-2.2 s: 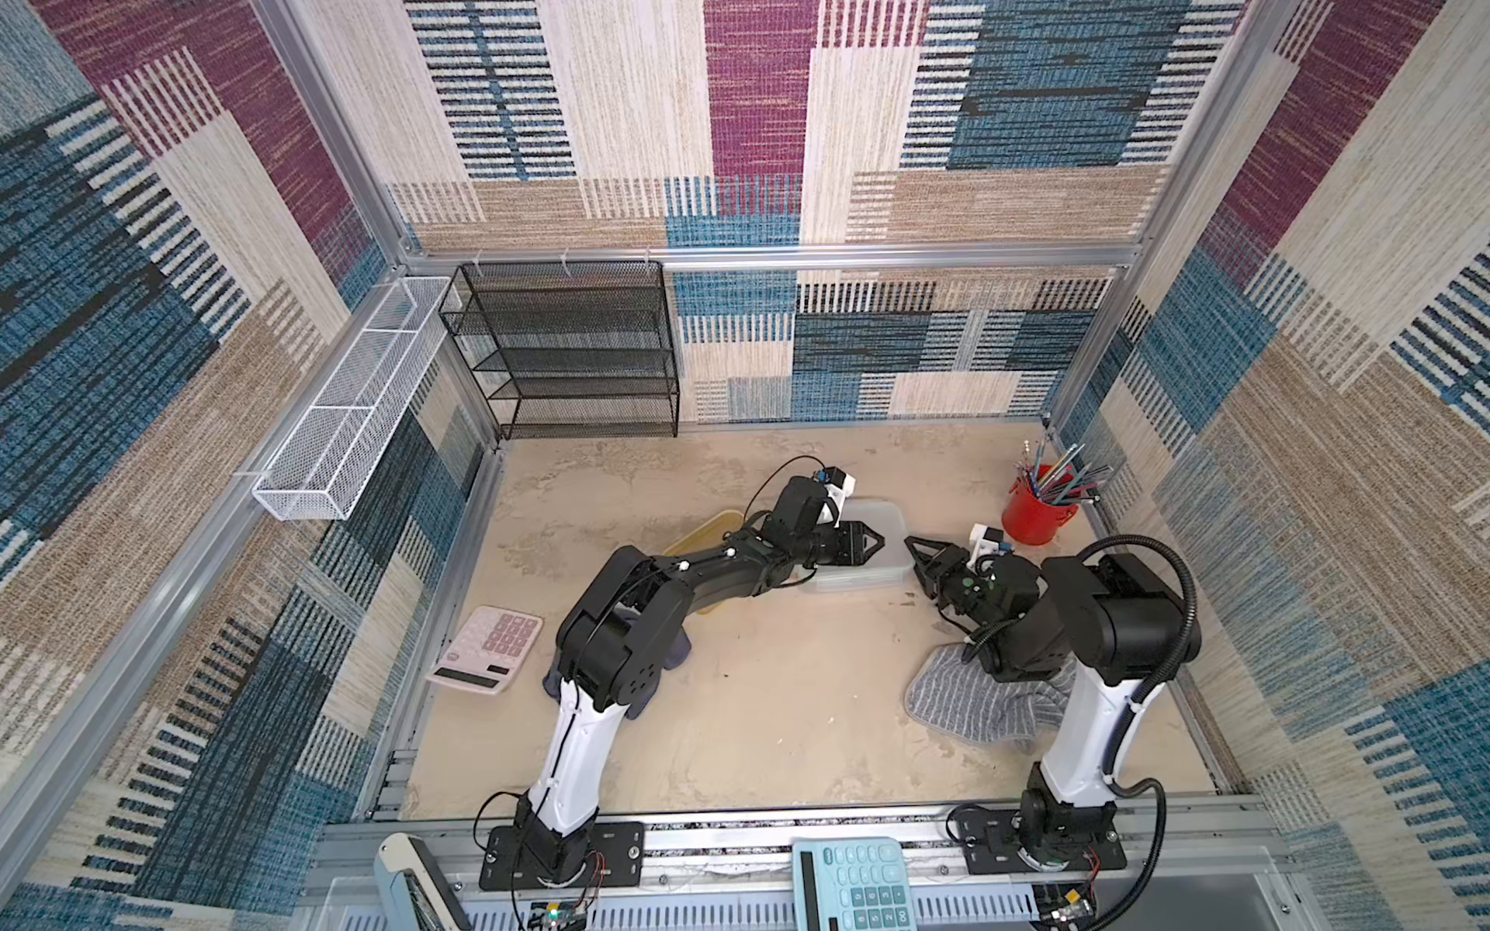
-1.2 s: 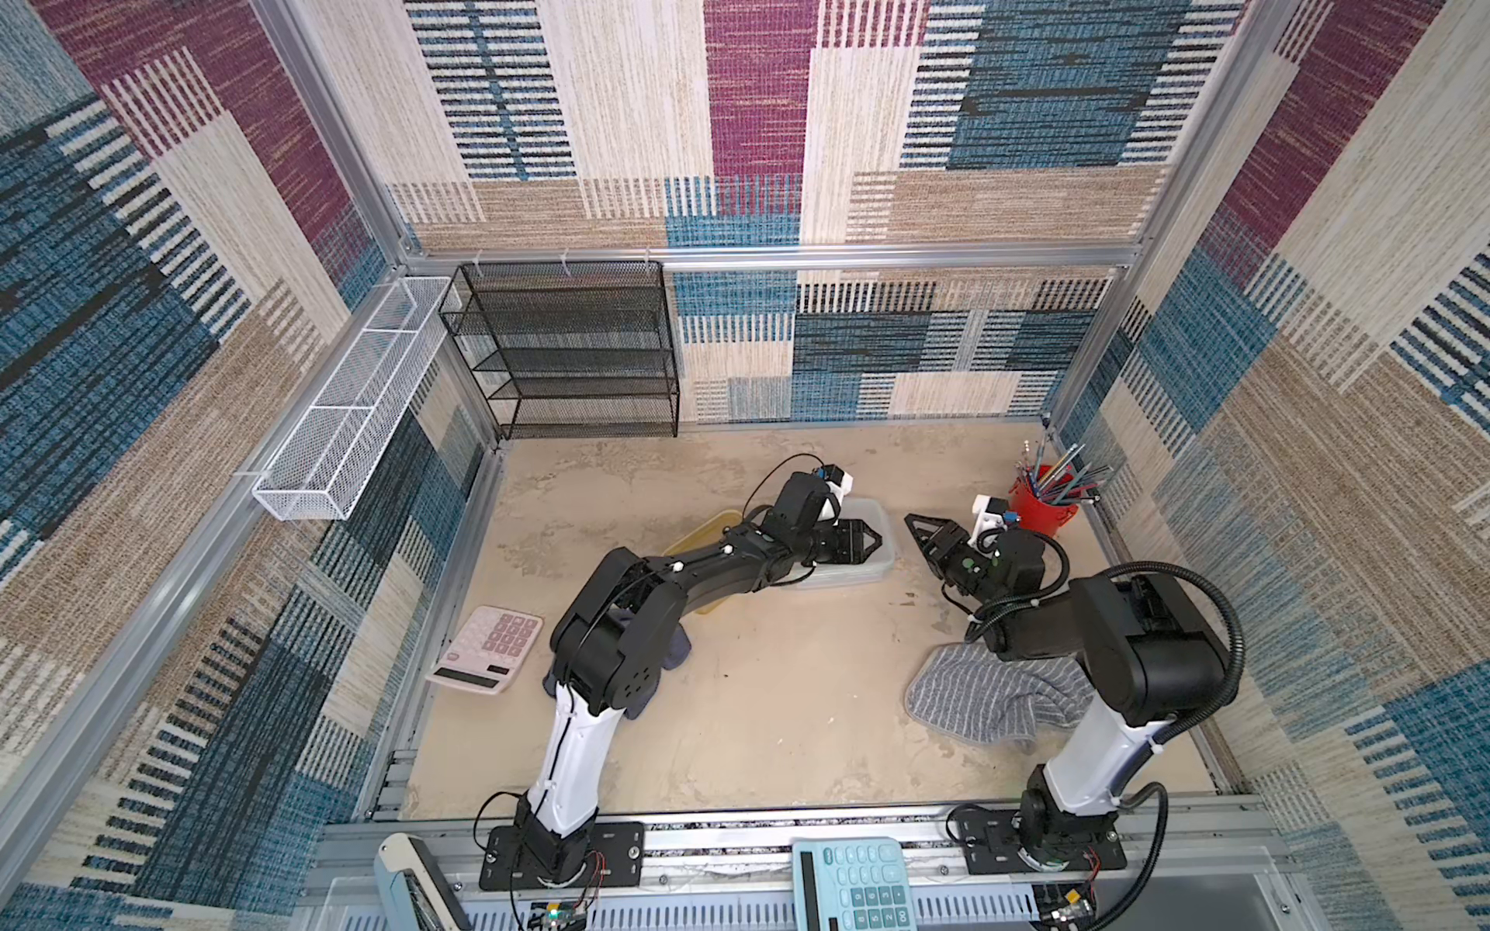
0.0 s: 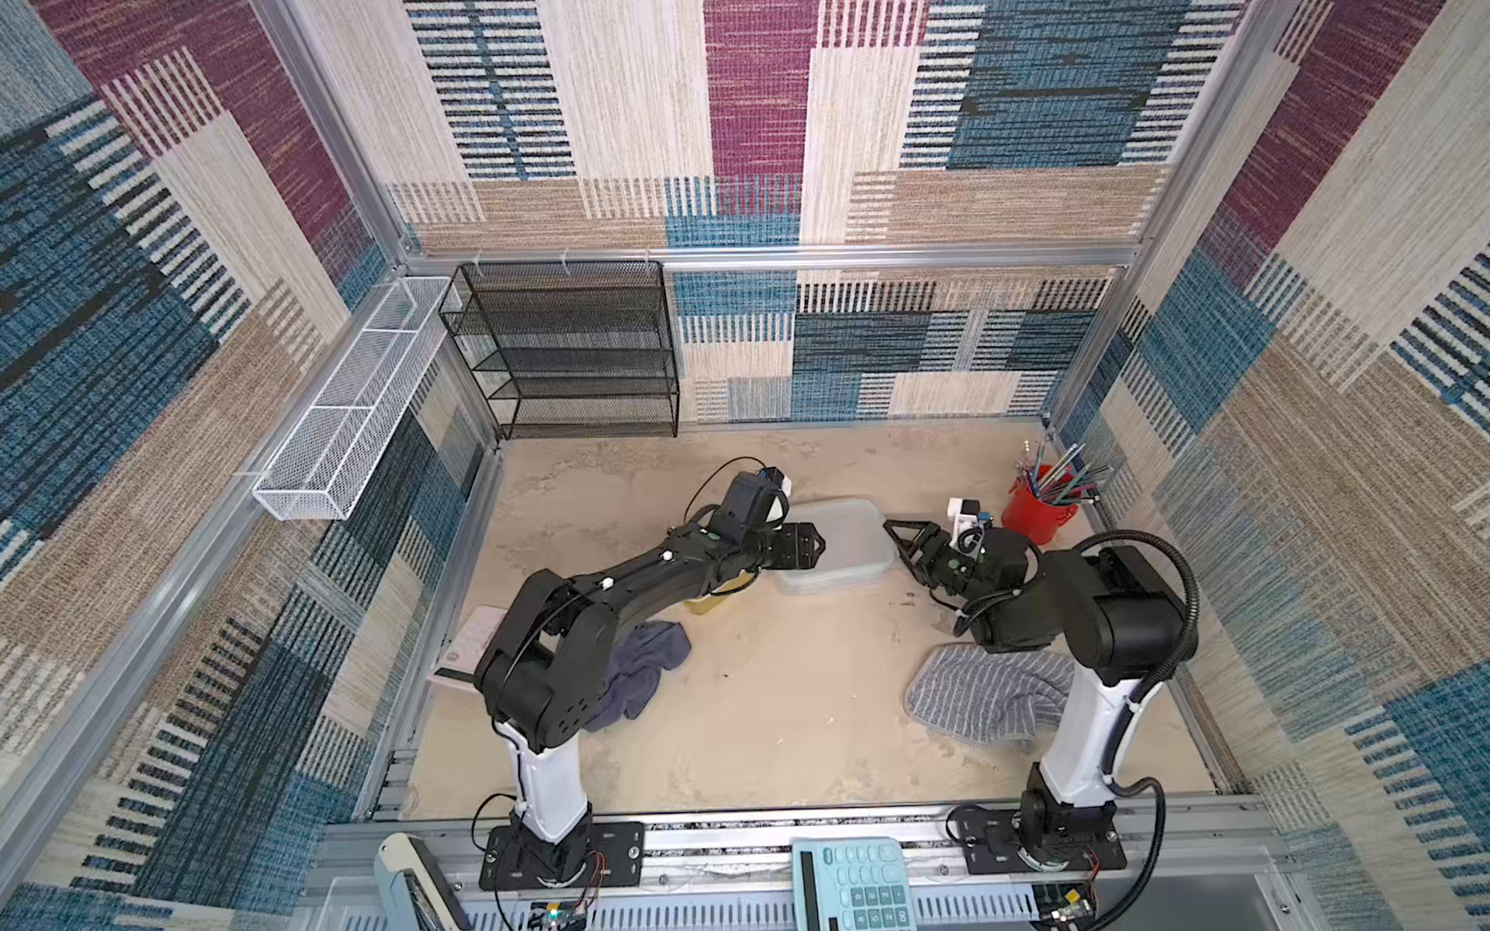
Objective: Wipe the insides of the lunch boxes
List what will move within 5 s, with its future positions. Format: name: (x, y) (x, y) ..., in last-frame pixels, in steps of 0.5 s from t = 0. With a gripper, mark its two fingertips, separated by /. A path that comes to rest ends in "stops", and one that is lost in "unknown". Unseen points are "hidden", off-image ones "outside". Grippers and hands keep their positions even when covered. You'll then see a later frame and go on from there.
translucent lunch box lid: (834, 538) (831, 538) (835, 538) (841, 530) (848, 527) (843, 521) (833, 515) (831, 503) (883, 450) (981, 464) (981, 505)
robot's left gripper: (784, 546)/(823, 544) (768, 548)/(807, 545) (776, 557)/(812, 553) (779, 555)/(814, 550) (784, 553)/(818, 547) (780, 551)/(815, 545) (770, 534)/(803, 524) (759, 522)/(794, 512) (770, 530)/(807, 523) stops
robot's right gripper: (886, 523)/(894, 541) (888, 523)/(892, 537) (890, 525)/(894, 542) (898, 516)/(900, 526) (902, 514)/(902, 519) (896, 515)/(896, 518) (885, 507)/(885, 509) (875, 491)/(876, 493) (920, 441)/(922, 441) (976, 460)/(980, 461) (954, 494)/(960, 494)

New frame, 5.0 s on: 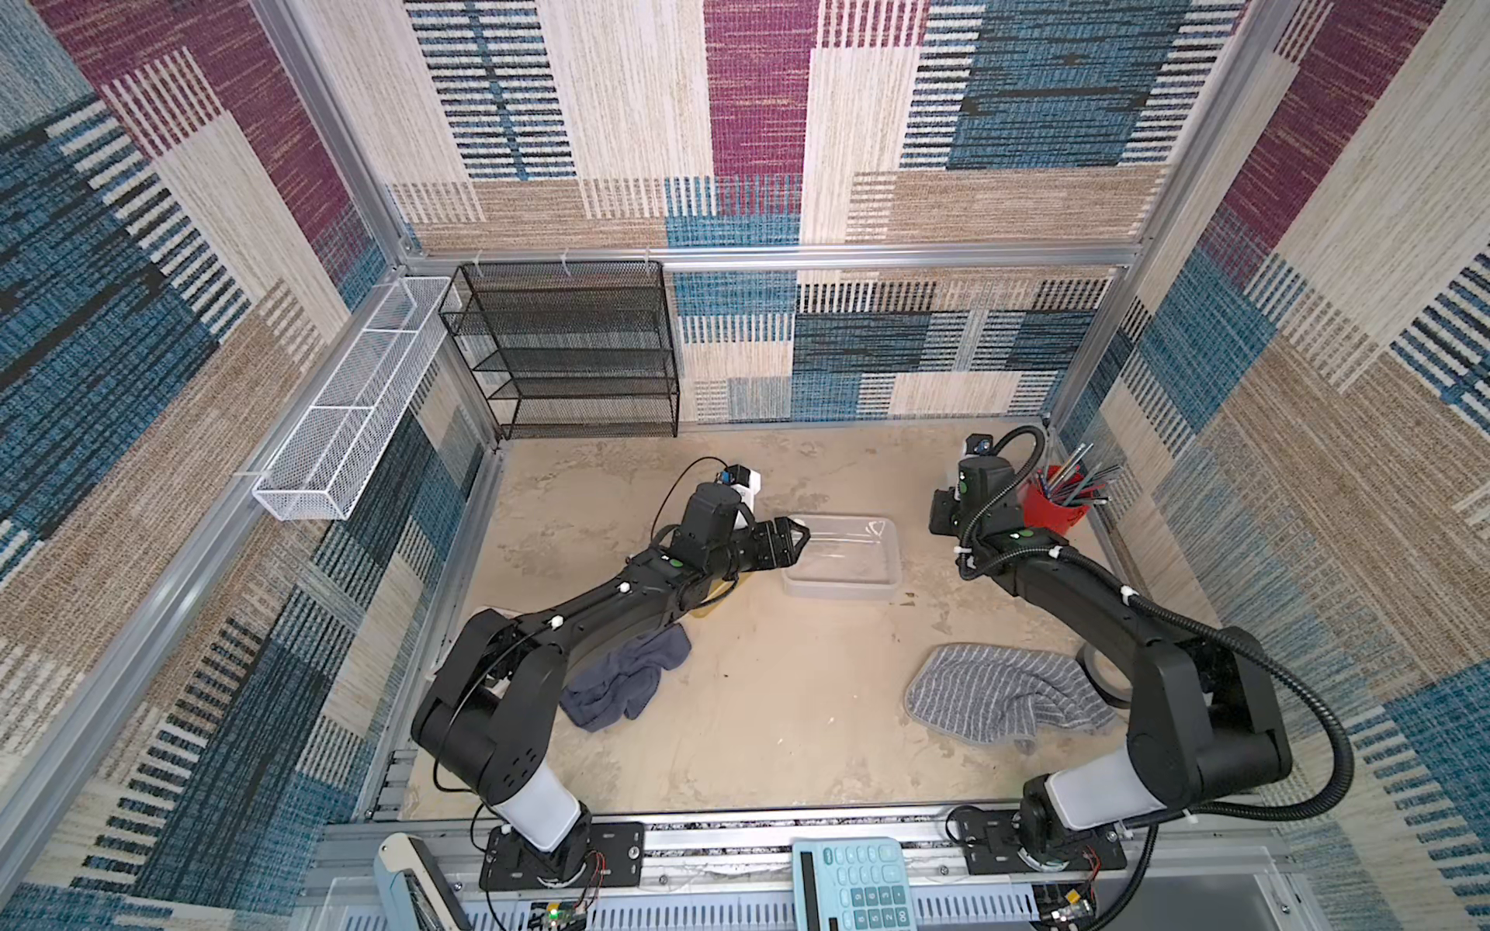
translucent lunch box lid: (980, 507) (971, 540) stops
grey striped cloth: (1006, 694) (1006, 694) (1006, 694) (1006, 694) (1003, 692) (985, 677) (958, 648) (963, 611) (958, 546) (896, 527) (858, 540)
robot's left gripper: (771, 539)/(808, 533) (771, 541)/(808, 536) (768, 542)/(806, 537) (764, 546)/(803, 541) (757, 555)/(796, 549) (747, 553)/(786, 546) (744, 552)/(782, 544) (747, 550)/(784, 542) (756, 550)/(790, 543) (775, 557)/(800, 552) (776, 563)/(795, 559)
robot's right gripper: (952, 496)/(958, 497) (935, 525)/(945, 527) (917, 521)/(964, 531) (947, 584)/(1001, 618) (983, 648)/(1035, 694) (1000, 648)/(1036, 677) (975, 646)/(980, 650) (988, 579)/(990, 580) (971, 511)/(973, 512) (896, 484)/(899, 483) (846, 508)/(848, 507)

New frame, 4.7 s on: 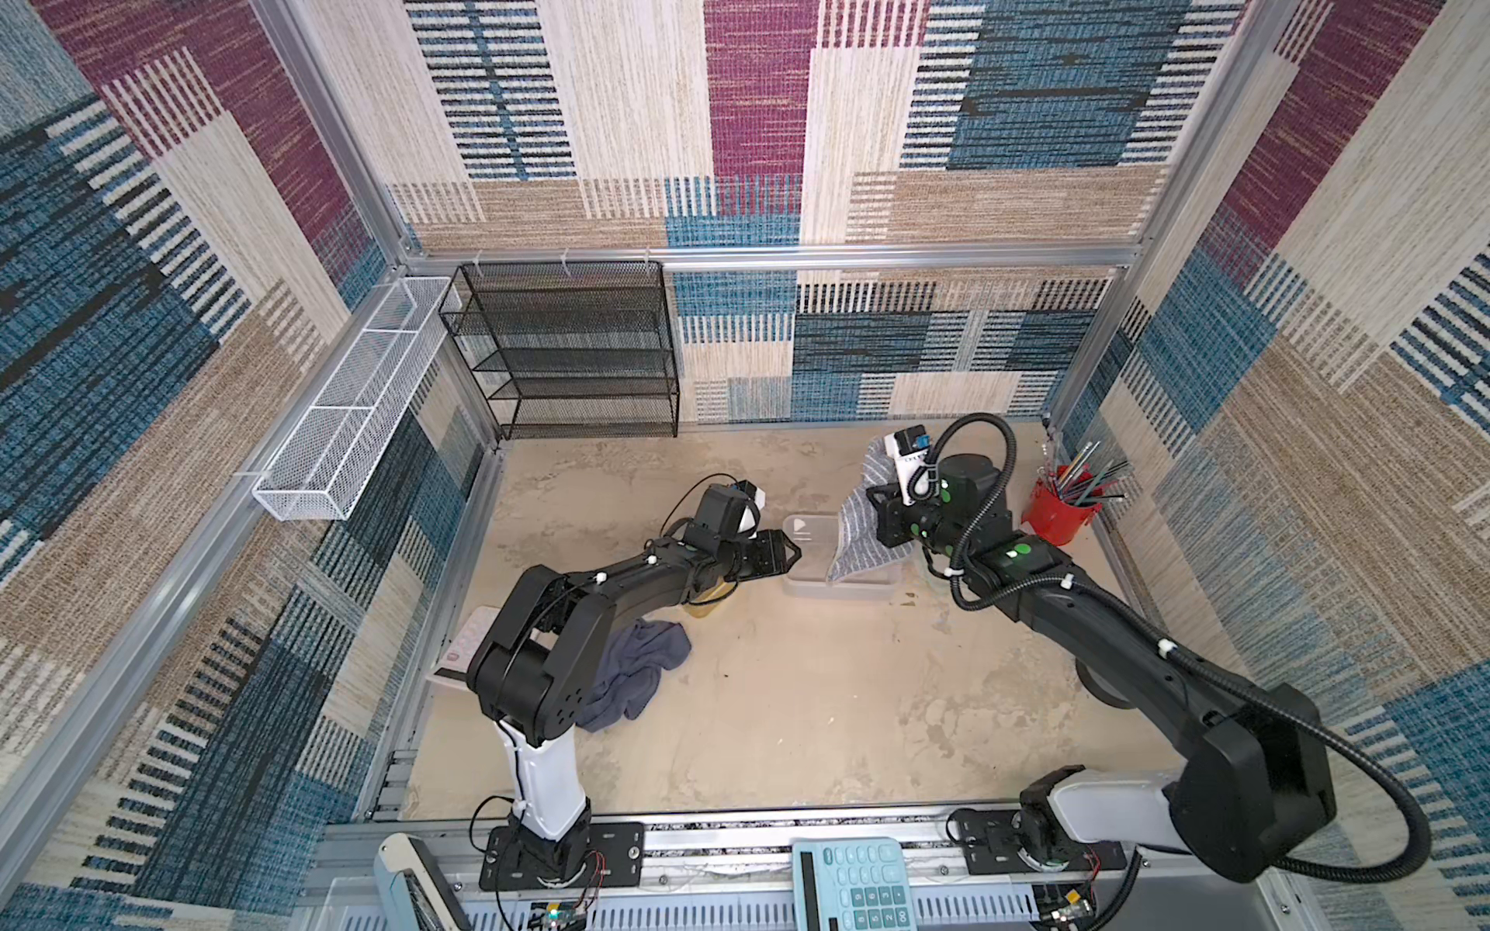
grey striped cloth: (871, 519) (857, 551) (856, 572) (852, 580) (833, 587) (833, 589) (846, 587) (850, 555) (861, 532) (854, 545) (841, 558)
robot's right gripper: (869, 491)/(871, 490) (845, 527)/(848, 526) (851, 560)/(853, 559) (848, 583)/(850, 582) (812, 593)/(814, 593) (811, 593)/(813, 593) (846, 581)/(848, 581) (841, 531)/(844, 531) (855, 500)/(857, 499) (865, 521)/(867, 520) (851, 512)/(853, 511)

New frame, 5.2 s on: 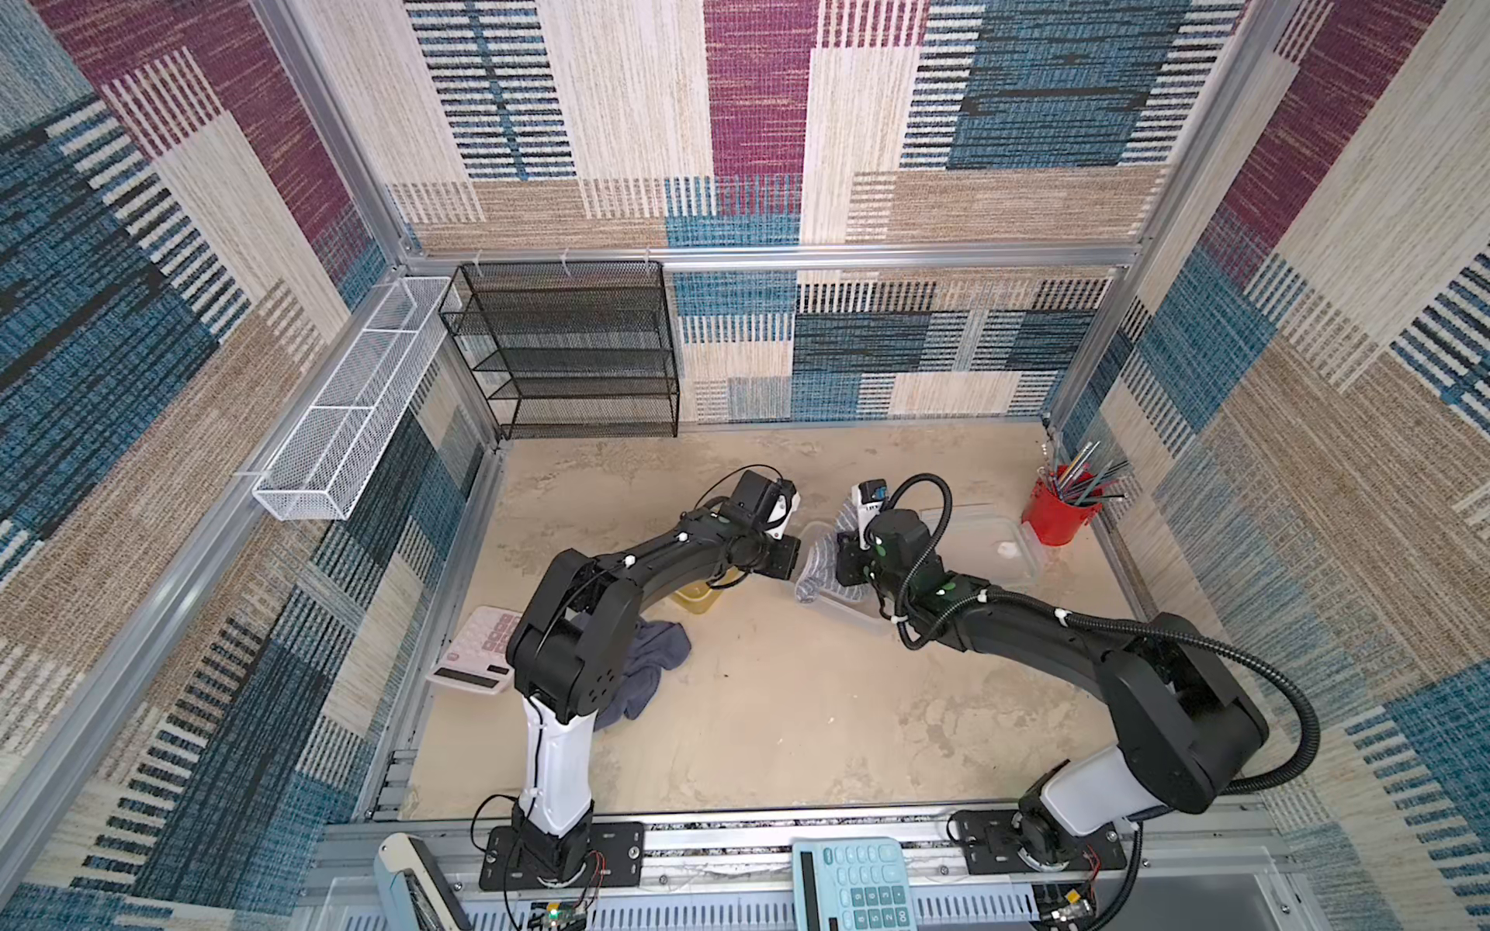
grey striped cloth: (836, 561) (829, 568) (819, 577) (817, 591) (827, 597) (836, 598) (841, 589) (854, 563) (861, 559) (841, 584) (827, 587)
robot's right gripper: (839, 537)/(842, 536) (819, 567)/(821, 567) (787, 579)/(789, 579) (796, 614)/(798, 614) (810, 621)/(812, 620) (830, 627)/(833, 626) (842, 611)/(845, 609) (871, 591)/(874, 590) (885, 575)/(887, 574) (837, 602)/(839, 601) (811, 604)/(813, 603)

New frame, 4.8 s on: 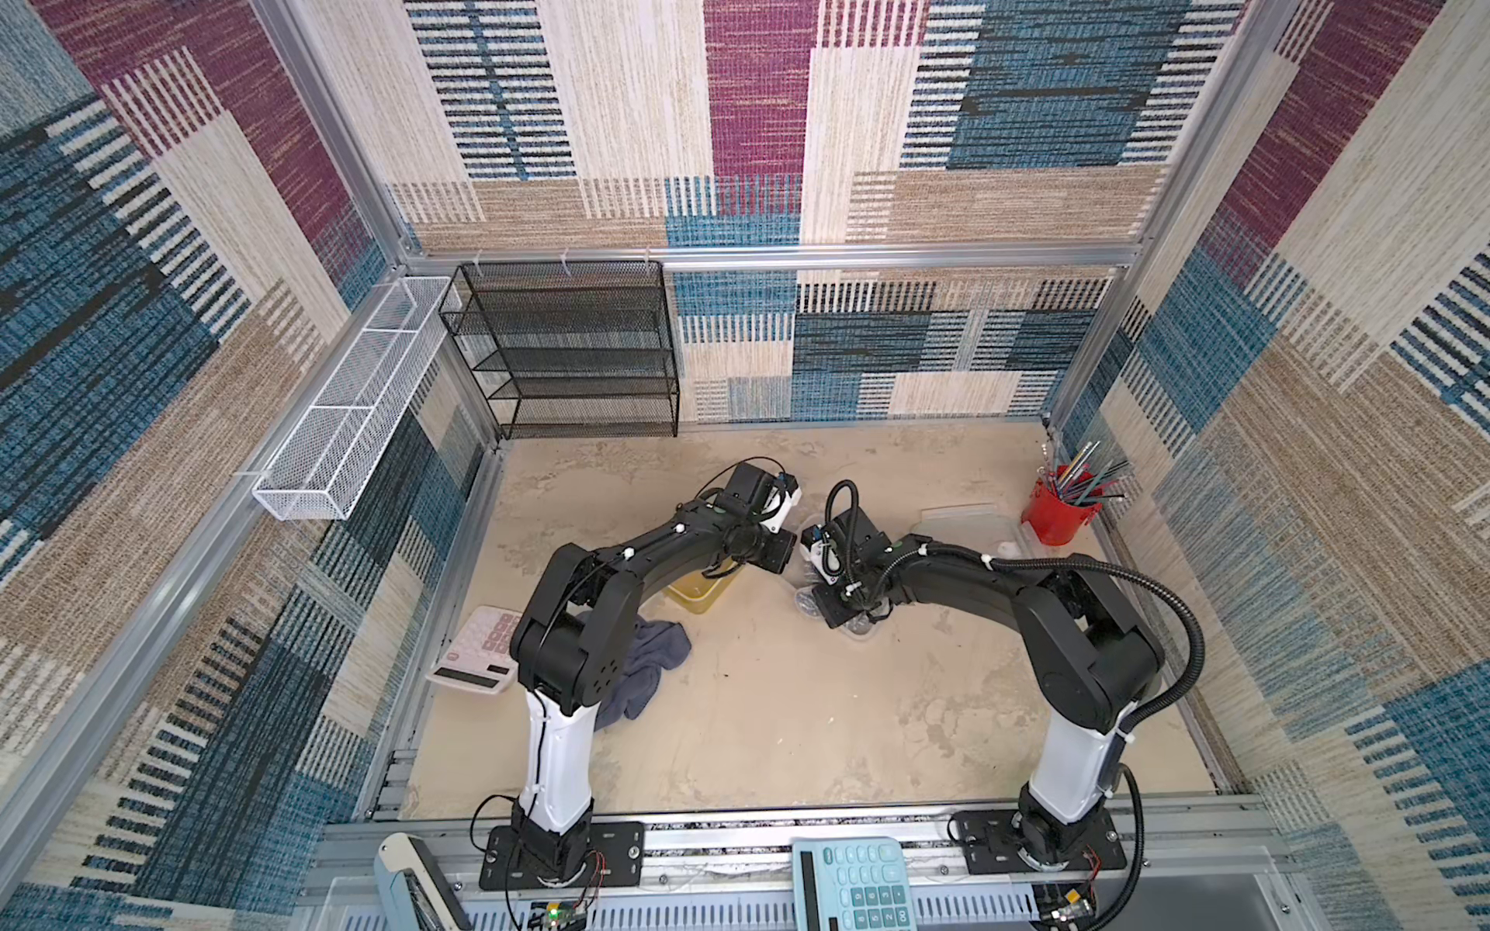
grey striped cloth: (831, 591) (822, 582) (827, 584) (830, 583) (833, 580) (835, 578) (840, 569) (849, 567) (848, 569) (833, 555) (828, 551)
robot's left gripper: (787, 554)/(791, 555) (789, 559)/(792, 560) (786, 559)/(789, 560) (790, 565)/(793, 566) (781, 558)/(784, 559) (772, 553)/(794, 561) (765, 589)/(795, 593) (783, 590)/(809, 588) (784, 584)/(809, 581) (772, 594)/(797, 592) (783, 589)/(808, 587)
robot's right gripper: (821, 611)/(824, 610) (804, 598)/(806, 597) (823, 604)/(825, 603) (792, 593)/(794, 592) (824, 603)/(826, 602) (824, 596)/(826, 596) (831, 536)/(833, 536) (842, 553)/(844, 552) (836, 537)/(838, 536) (815, 537)/(818, 537) (813, 548)/(815, 549)

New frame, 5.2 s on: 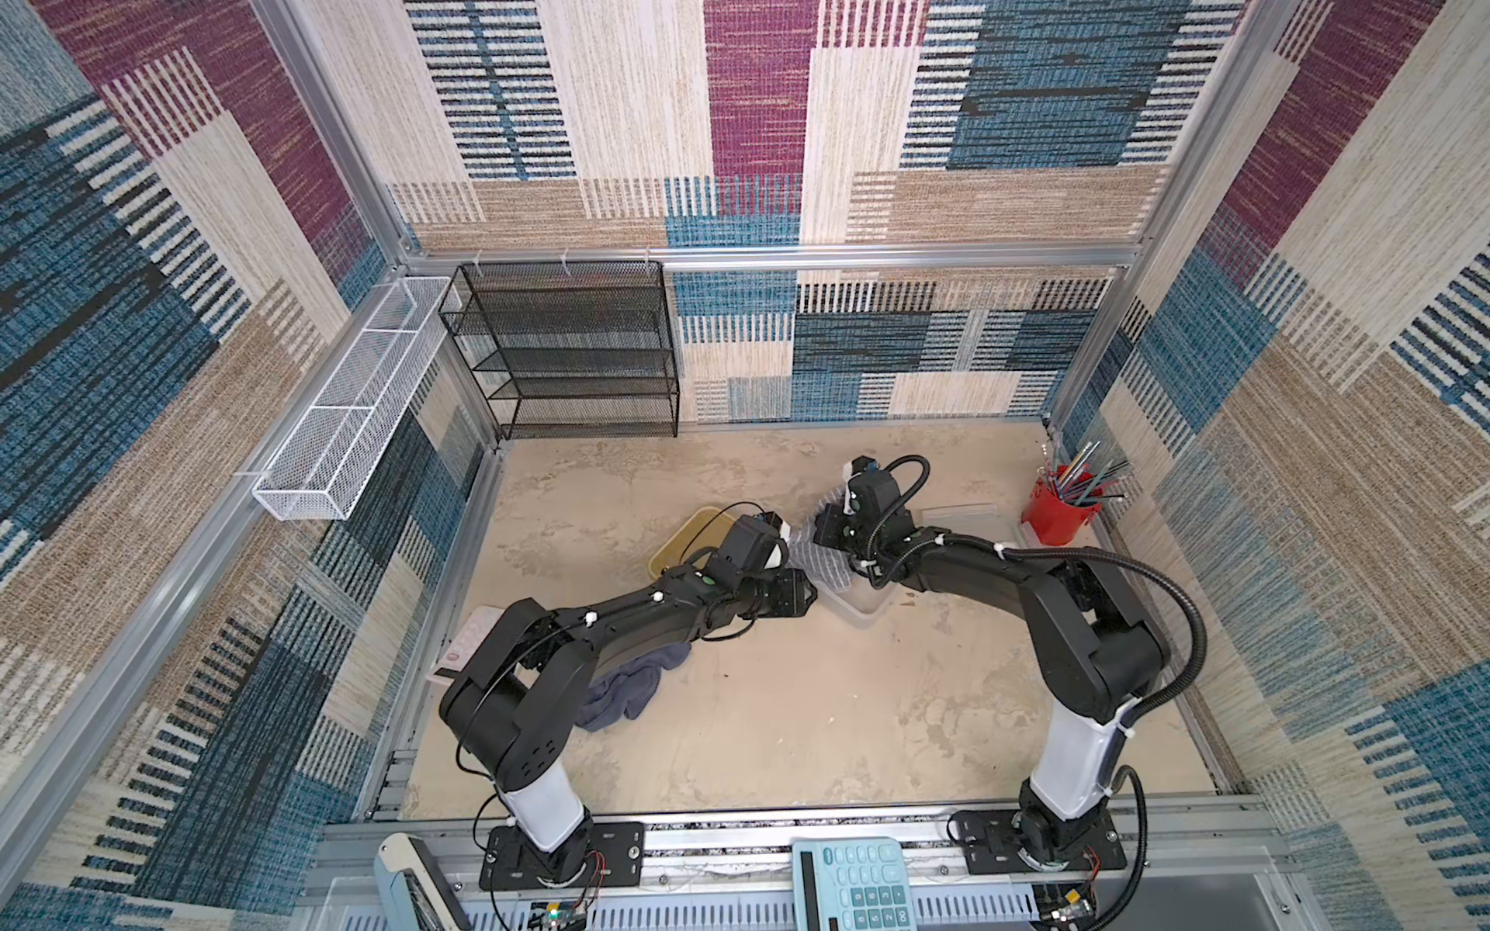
clear plastic lunch box: (847, 570) (850, 570) (851, 575) (846, 581) (817, 587) (816, 591) (815, 595) (820, 596) (829, 592) (830, 579) (830, 564)
grey striped cloth: (829, 552) (859, 542) (855, 558) (847, 569) (822, 563) (817, 581) (811, 599) (816, 592) (830, 574) (849, 549) (867, 523)
robot's left gripper: (791, 595)/(816, 594) (807, 589)/(832, 586) (807, 582)/(831, 580) (799, 573)/(813, 574) (781, 585)/(790, 586) (782, 568)/(787, 569) (782, 564)/(786, 564) (782, 573)/(786, 574) (796, 583)/(801, 584) stops
robot's right gripper: (818, 518)/(821, 519) (876, 493)/(879, 493) (881, 526)/(884, 526) (855, 534)/(858, 533) (844, 531)/(846, 530) (842, 578)/(845, 577) (805, 621)/(807, 620) (826, 584)/(829, 583) (847, 555)/(850, 554) (828, 533)/(831, 532) (843, 488)/(846, 488)

